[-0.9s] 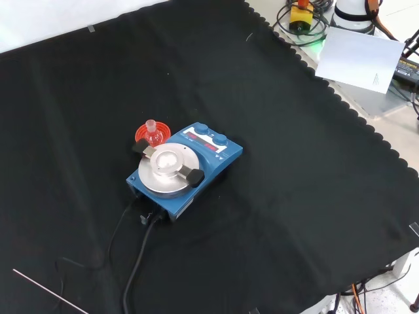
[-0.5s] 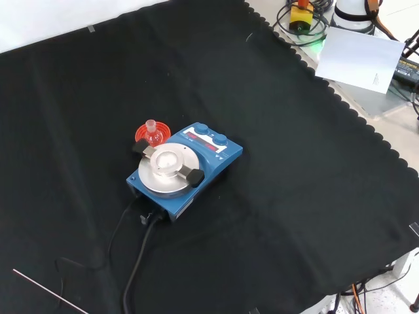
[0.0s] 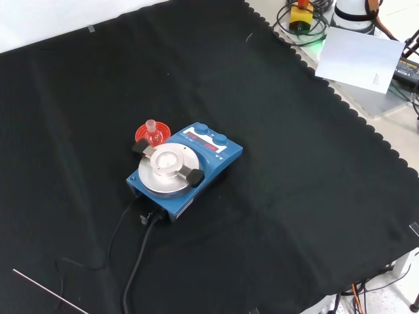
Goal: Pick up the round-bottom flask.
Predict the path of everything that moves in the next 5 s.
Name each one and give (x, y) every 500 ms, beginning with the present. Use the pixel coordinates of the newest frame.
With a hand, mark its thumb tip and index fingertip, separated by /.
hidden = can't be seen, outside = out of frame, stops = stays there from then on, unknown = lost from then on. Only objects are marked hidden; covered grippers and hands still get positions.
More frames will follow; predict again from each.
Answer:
white five-fingered robot hand: outside outside (200, 4)/(167, 0) (182, 24)/(151, 19) (165, 34)/(131, 27) (155, 52)/(119, 46) (152, 79)/(116, 75) (155, 91)/(121, 89) (158, 99)/(127, 98) (162, 107)/(133, 108) (162, 111)/(133, 112)

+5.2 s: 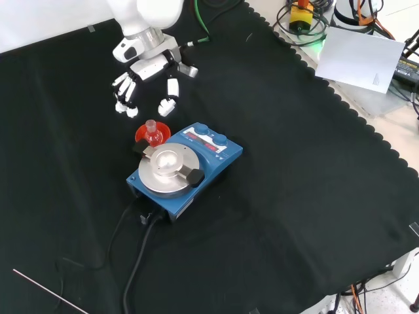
clear glass round-bottom flask: (153, 134) (153, 134) (153, 134) (153, 134) (153, 134) (153, 134) (153, 134) (152, 134) (152, 131) (151, 122) (152, 111)
white five-fingered robot hand: (162, 113)/(133, 114) (164, 122)/(136, 123) (160, 120)/(131, 121) (159, 121)/(131, 122) (160, 124)/(132, 125) (161, 127)/(135, 129) (161, 128)/(138, 129) (159, 130)/(143, 129) (159, 127)/(143, 126) (161, 119)/(143, 117) (162, 109)/(144, 107)

